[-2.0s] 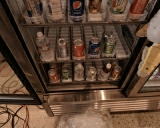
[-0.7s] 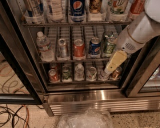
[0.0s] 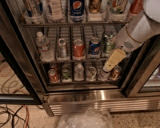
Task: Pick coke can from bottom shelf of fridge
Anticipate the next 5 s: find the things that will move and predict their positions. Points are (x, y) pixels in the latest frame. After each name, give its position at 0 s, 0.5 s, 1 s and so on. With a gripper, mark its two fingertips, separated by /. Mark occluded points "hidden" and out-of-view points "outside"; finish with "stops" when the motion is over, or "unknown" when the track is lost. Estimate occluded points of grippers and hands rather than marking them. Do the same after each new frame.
robot gripper: (105, 70)/(113, 40) (94, 80)/(105, 51) (81, 90)/(97, 59) (74, 91)/(91, 60) (68, 93)/(85, 61) (58, 101)/(79, 68) (56, 104)/(79, 75) (54, 104)/(78, 76) (55, 105)/(81, 81) (54, 101)/(82, 81) (51, 96)/(79, 79)

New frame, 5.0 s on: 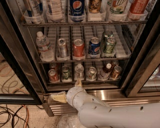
robot gripper: (51, 96)/(79, 79) (50, 95)/(77, 80) (44, 93)/(72, 81) (41, 89)/(69, 82) (40, 86)/(69, 83) (39, 85)/(69, 83) (38, 85)/(68, 83) (37, 88)/(66, 87) (37, 91)/(66, 90) (39, 91)/(65, 91) (42, 88)/(65, 89)

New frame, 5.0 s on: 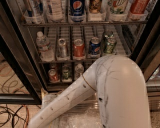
robot gripper: (42, 88)/(65, 89) (45, 85)/(65, 86) (46, 83)/(64, 84) (47, 82)/(63, 83) (48, 81)/(63, 81) (48, 80)/(62, 80) (47, 79)/(60, 79) (47, 78)/(60, 78) (47, 77)/(60, 76) (47, 76)/(60, 75) (47, 75)/(60, 74)

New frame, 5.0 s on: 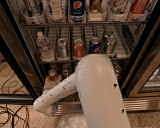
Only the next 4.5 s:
red coke can: (53, 75) (54, 75) (54, 75) (54, 76) (54, 77) (54, 77) (52, 77) (53, 78) (52, 80) (51, 82)
red coke can: (54, 69) (54, 69) (54, 69) (54, 69) (54, 69) (55, 68) (54, 69) (54, 71) (53, 73) (53, 75)
robot gripper: (47, 75)/(60, 74) (48, 75)/(60, 74) (48, 75)/(60, 74) (48, 76)/(60, 75) (48, 76)/(60, 75) (48, 76)/(60, 75) (46, 78)/(59, 76) (46, 80)/(59, 77) (44, 83)/(58, 80) (43, 86)/(58, 82)

